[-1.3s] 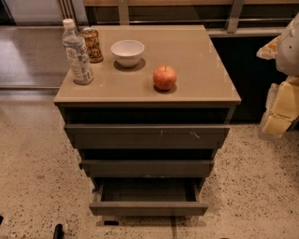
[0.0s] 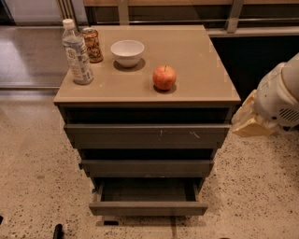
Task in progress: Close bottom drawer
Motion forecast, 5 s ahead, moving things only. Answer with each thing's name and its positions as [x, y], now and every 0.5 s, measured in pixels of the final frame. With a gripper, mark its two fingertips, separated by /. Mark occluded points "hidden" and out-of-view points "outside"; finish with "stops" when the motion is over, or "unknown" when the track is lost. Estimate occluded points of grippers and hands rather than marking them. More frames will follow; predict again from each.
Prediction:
robot gripper with yellow fingers: [232, 121]/[232, 131] [224, 135]/[224, 143] [216, 149]/[215, 155] [206, 164]/[205, 169] [192, 184]/[190, 188] [189, 190]/[188, 194] [186, 196]/[186, 200] [182, 203]/[182, 207] [174, 211]/[174, 214] [169, 218]/[169, 222] [167, 222]/[167, 225]

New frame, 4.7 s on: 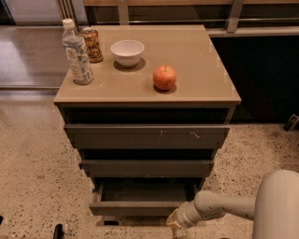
dark gray drawer: [149, 197] [149, 197] [149, 197] [149, 197] [149, 197] [149, 197] [149, 194] [149, 190] [149, 186] [149, 184] [149, 183]
robot gripper with yellow fingers: [167, 221]/[167, 224] [167, 222]/[166, 225] [166, 221]/[165, 224] [164, 219]/[164, 222] [163, 216]/[162, 220] [161, 214]/[161, 217] [160, 208]/[160, 212] [158, 204]/[158, 207] [157, 199]/[157, 203] [156, 196]/[155, 200] [157, 196]/[156, 200]

